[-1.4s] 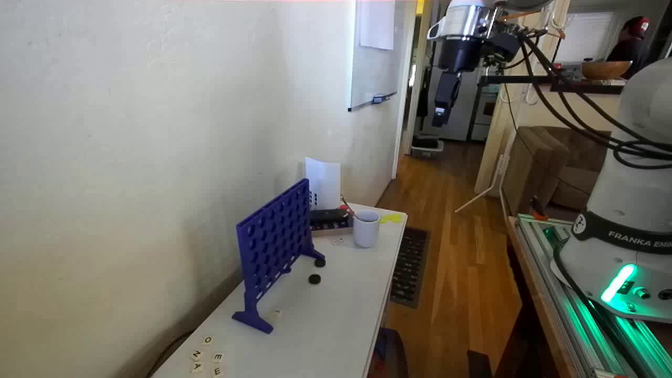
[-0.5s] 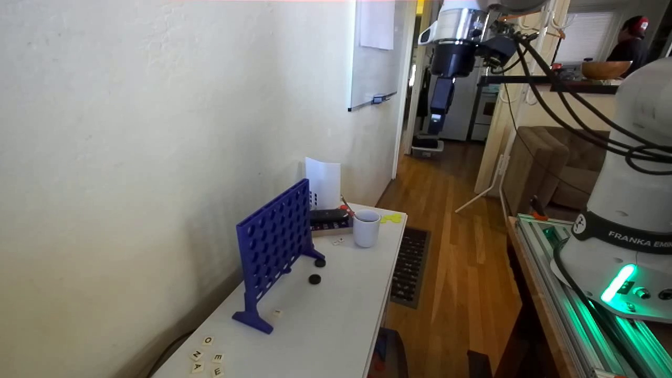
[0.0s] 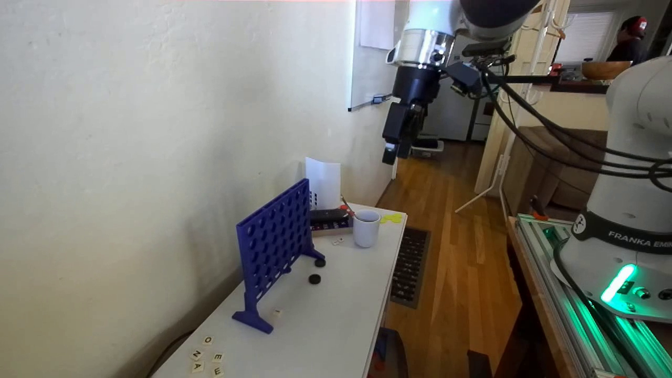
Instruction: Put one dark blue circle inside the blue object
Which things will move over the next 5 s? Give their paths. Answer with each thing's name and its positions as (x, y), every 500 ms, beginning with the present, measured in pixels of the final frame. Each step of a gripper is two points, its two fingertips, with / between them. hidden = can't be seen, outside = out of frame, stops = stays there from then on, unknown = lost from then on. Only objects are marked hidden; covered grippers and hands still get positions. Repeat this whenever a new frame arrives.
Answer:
gripper: (401, 157)/(388, 162) (371, 189)/(354, 202) (355, 213)/(335, 231) (350, 231)/(332, 250) (342, 235)/(326, 255) (331, 249)/(316, 269) (323, 257)/(307, 277) (322, 258)/(306, 277) (318, 256)/(301, 274) (319, 258)/(302, 276) (324, 262)/(307, 280)

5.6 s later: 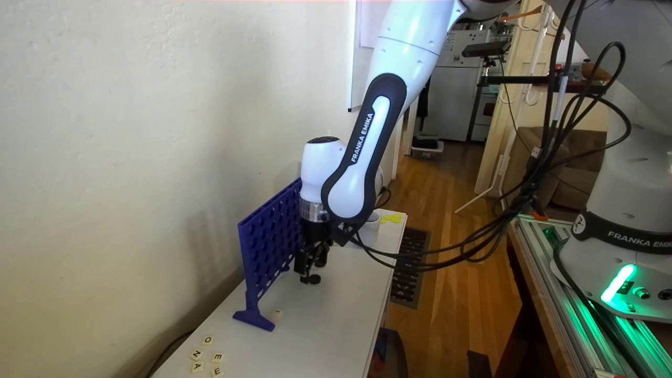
dark game disc: (315, 279) (315, 279) (315, 279) (316, 279) (317, 279) (320, 270) (323, 231) (311, 168) (290, 138) (284, 157) (282, 165)
gripper: (322, 262)/(305, 281) (320, 267)/(303, 286) (318, 271)/(303, 286) (316, 272)/(306, 283) (316, 274)/(310, 280) (318, 266)/(312, 272) (320, 227)/(314, 231) (310, 160)/(304, 160) (289, 130)/(282, 128) (283, 151)/(275, 150) (283, 161)/(276, 160)

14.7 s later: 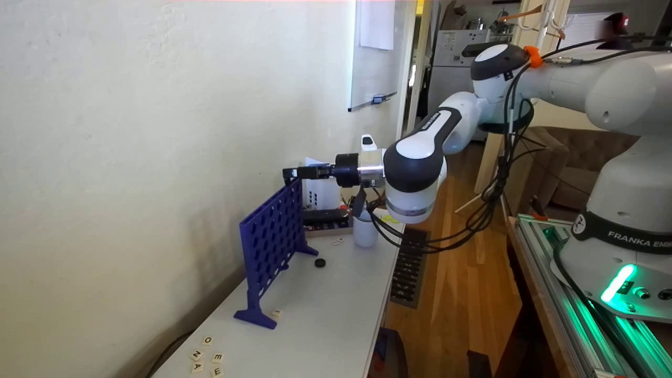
gripper: (289, 173)/(285, 174) (289, 168)/(285, 168) (287, 169)/(283, 170) (288, 173)/(283, 173) (288, 173)/(283, 173) (289, 172)/(284, 172) (290, 173)/(286, 174) (292, 179)/(288, 179) (297, 175)/(288, 176) (313, 128)/(305, 129) (326, 78)/(315, 83)

